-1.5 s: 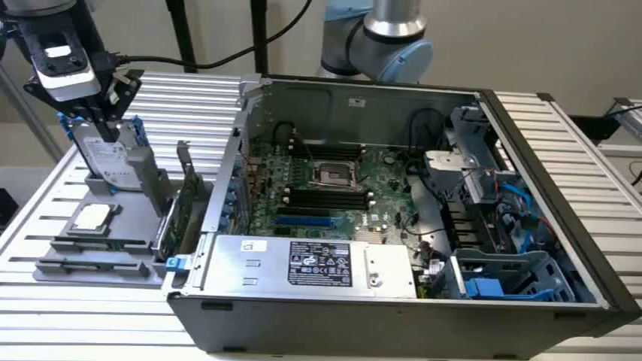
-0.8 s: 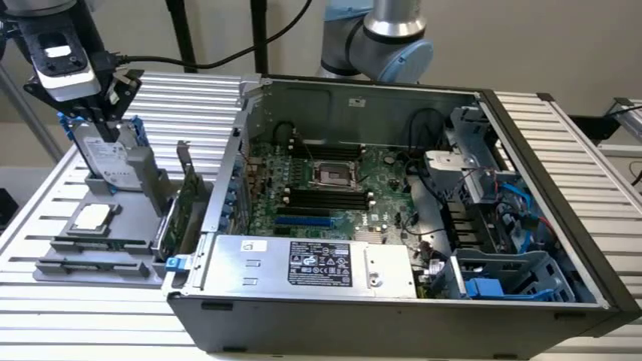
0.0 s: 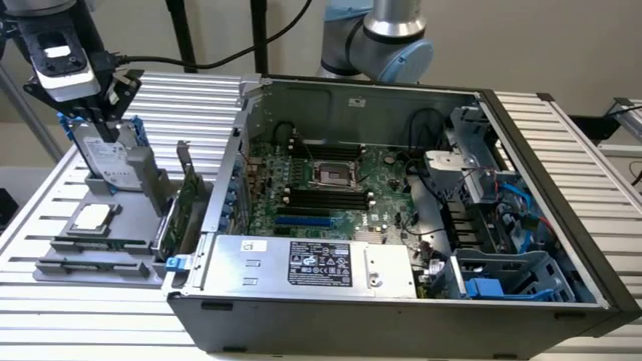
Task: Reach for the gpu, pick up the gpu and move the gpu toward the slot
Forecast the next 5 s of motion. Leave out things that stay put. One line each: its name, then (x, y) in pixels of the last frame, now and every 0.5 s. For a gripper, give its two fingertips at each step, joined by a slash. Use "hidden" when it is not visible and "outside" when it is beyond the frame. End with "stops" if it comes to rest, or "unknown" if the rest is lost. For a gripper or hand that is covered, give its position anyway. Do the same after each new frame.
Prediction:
black two-finger gripper: (107, 140)/(114, 139) (116, 148)/(123, 147) (125, 155)/(132, 154) (134, 163)/(141, 162) (142, 170)/(149, 169) (151, 175)/(159, 174) (154, 178)/(162, 176) (154, 178)/(162, 176) (150, 178)/(166, 176) (143, 178)/(172, 176) (143, 181)/(172, 180)

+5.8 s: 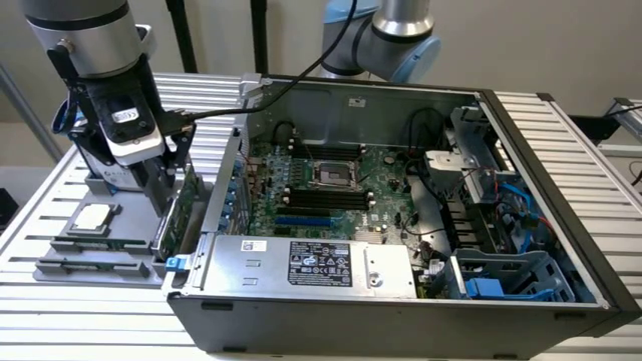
black two-finger gripper: (143, 188)/(173, 187) (148, 193)/(176, 192) (152, 198)/(179, 197) (156, 203)/(183, 202) (159, 207)/(185, 206) (160, 209)/(186, 208) (161, 212)/(187, 211) (163, 214)/(188, 213) stops

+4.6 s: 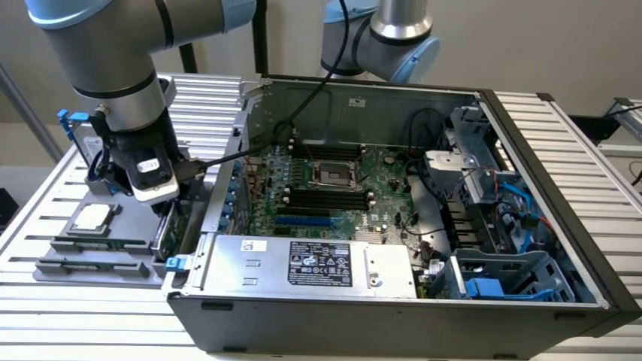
green graphics card: (176, 213) (176, 213) (176, 213) (176, 213) (176, 213) (176, 213) (176, 212) (175, 210) (173, 206) (171, 201) (167, 191)
black two-finger gripper: (164, 217)/(189, 216) (165, 217)/(189, 216) (166, 218)/(190, 217) (167, 218)/(190, 217) (169, 218)/(187, 217) (172, 218)/(184, 218) (172, 216)/(183, 216) (171, 214)/(182, 214) (168, 209)/(180, 209) (166, 202)/(178, 202) (160, 190)/(173, 190)

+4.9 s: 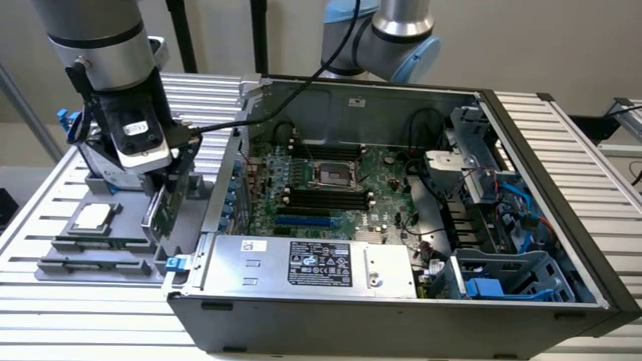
green graphics card: (167, 193) (164, 183) (162, 173) (164, 163) (165, 153) (167, 143) (182, 139) (200, 137) (219, 137) (237, 138) (256, 138)
black two-finger gripper: (160, 193)/(174, 193) (157, 180)/(170, 180) (155, 168)/(168, 168) (155, 156)/(170, 156) (156, 143)/(171, 143) (156, 131)/(173, 131) (173, 123)/(189, 123) (191, 119)/(208, 120) (211, 119)/(228, 120) (230, 120)/(247, 122) (249, 122)/(266, 124)

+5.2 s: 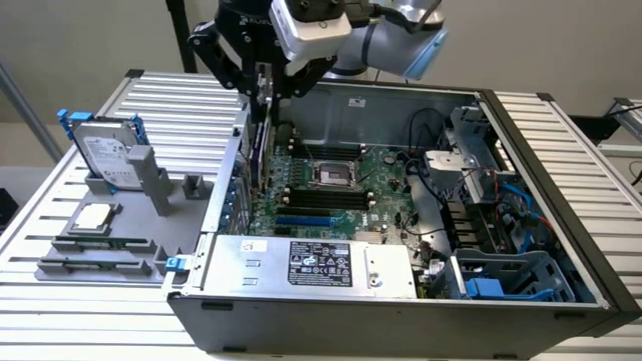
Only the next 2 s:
green graphics card: (263, 138) (282, 140) (305, 141) (325, 143) (340, 144)
black two-finger gripper: (257, 122)/(274, 124) (278, 126)/(296, 128) (299, 130)/(316, 132) (319, 132)/(336, 135) (335, 134)/(352, 137)

